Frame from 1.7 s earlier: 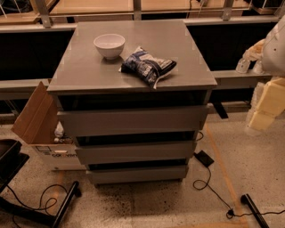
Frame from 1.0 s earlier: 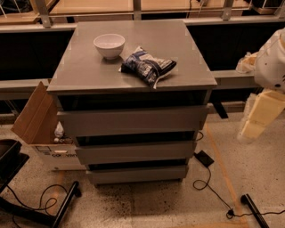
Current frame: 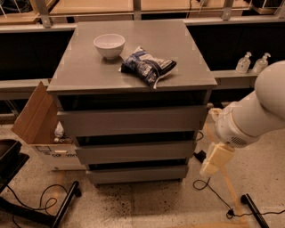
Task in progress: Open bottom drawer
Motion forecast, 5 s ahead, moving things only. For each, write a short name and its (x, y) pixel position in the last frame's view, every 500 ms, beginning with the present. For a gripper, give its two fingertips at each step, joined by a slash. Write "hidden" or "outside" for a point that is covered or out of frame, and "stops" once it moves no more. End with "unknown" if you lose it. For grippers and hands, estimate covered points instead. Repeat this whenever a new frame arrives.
robot gripper with yellow fingers: (210, 112)/(204, 174) (203, 122)/(196, 181) (195, 132)/(187, 188) (186, 144)/(179, 197) (174, 161)/(174, 210) (169, 164)/(171, 212) (165, 167)/(168, 214) (163, 168)/(167, 213) (166, 166)/(170, 209) (168, 163)/(172, 205) (168, 163)/(171, 203)

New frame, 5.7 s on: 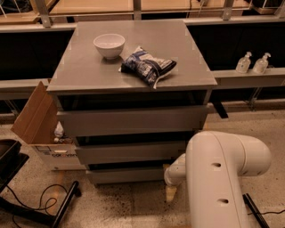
gray drawer: (137, 174) (137, 174) (137, 174) (137, 174) (137, 174) (137, 175) (137, 180) stops
robot gripper with yellow fingers: (165, 165)/(169, 201) (163, 164)/(167, 199) (161, 163)/(166, 197) (163, 164)/(167, 195) (163, 165)/(167, 194) (166, 168)/(170, 194) (176, 171)/(179, 194) (183, 173)/(184, 188) (183, 176)/(183, 183) (178, 178)/(178, 182) (175, 179)/(175, 183)

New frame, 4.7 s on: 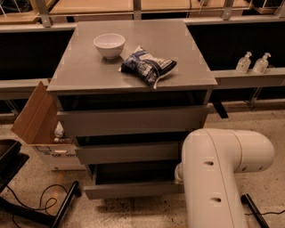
gray drawer: (137, 180) (137, 180) (137, 180) (138, 183) (138, 186) (138, 188) (138, 190) (139, 192) (139, 194) stops
robot gripper with yellow fingers: (177, 178)/(177, 182) (175, 179)/(175, 182) (175, 179)/(175, 181) (173, 182)/(173, 185) (171, 186)/(171, 188) (170, 193)/(170, 195) (169, 199)/(169, 203) (168, 202)/(168, 206) (167, 205)/(168, 209) (166, 204)/(167, 212) (164, 197)/(168, 214)

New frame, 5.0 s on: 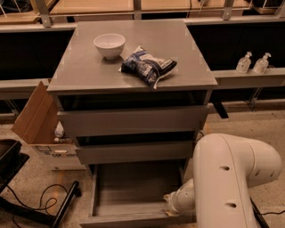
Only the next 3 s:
robot gripper with yellow fingers: (164, 197)/(168, 214) (165, 191)/(169, 221) (165, 194)/(169, 224) (168, 201)/(170, 219) (175, 200)/(175, 207) (187, 191)/(188, 195) (200, 186)/(201, 190)

